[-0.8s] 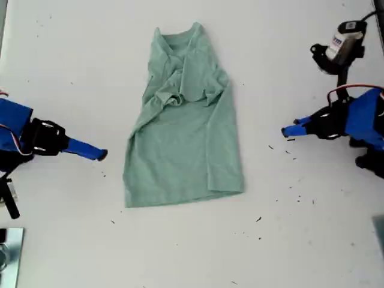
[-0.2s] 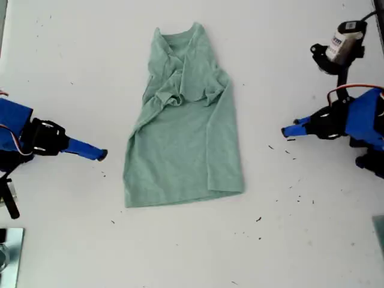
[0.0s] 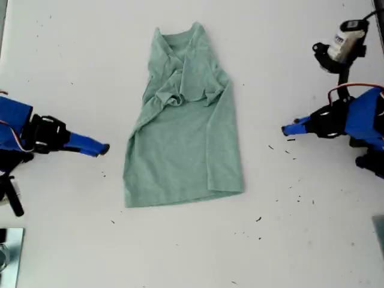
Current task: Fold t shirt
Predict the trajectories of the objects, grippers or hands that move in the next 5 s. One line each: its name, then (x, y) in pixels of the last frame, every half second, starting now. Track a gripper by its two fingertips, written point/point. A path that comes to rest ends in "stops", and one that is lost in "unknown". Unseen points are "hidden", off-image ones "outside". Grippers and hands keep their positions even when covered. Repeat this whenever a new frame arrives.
green t-shirt: (184, 130) (184, 130) (184, 130) (184, 130) (184, 130) (184, 130) (184, 129) (184, 130) (184, 130) (178, 130) (172, 131)
robot's left gripper: (101, 155)/(105, 153) (93, 168)/(94, 166) (83, 186)/(83, 186) (95, 206)/(120, 208) (110, 193)/(136, 193) (118, 192)/(135, 190) (121, 193)/(124, 193) (99, 184)/(124, 183) (112, 181)/(136, 181) (121, 182)/(122, 182) (99, 175)/(100, 175)
robot's right gripper: (296, 124)/(288, 128) (296, 127)/(287, 127) (296, 127)/(288, 128) (296, 127)/(288, 128) (296, 128)/(288, 128) (296, 130)/(288, 131) stops

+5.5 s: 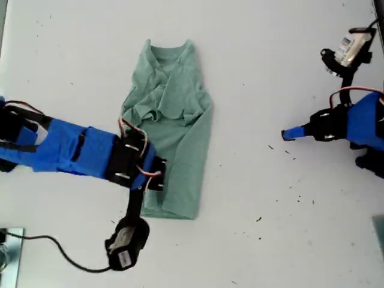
green t-shirt: (169, 131) (172, 129) (172, 129) (172, 129) (172, 129) (173, 129) (173, 130) (172, 135) (170, 159) (166, 130) (169, 105)
robot's left gripper: (153, 180)/(155, 181) (152, 177)/(173, 182) (87, 172)/(89, 172) (89, 175)/(89, 175) (121, 183)/(128, 184) (130, 185)/(153, 189) (141, 187)/(162, 192) (155, 202)/(156, 202) (156, 230)/(156, 231) (164, 149)/(165, 149) (124, 79)/(137, 71)
robot's right gripper: (295, 133)/(288, 134) (296, 132)/(288, 133) (298, 132)/(295, 132) (298, 135)/(296, 135) (274, 147)/(271, 147) (227, 170)/(201, 180) (219, 186)/(195, 195) (214, 195)/(212, 196) (215, 207)/(213, 208) (189, 112)/(187, 113) (198, 40)/(186, 40)

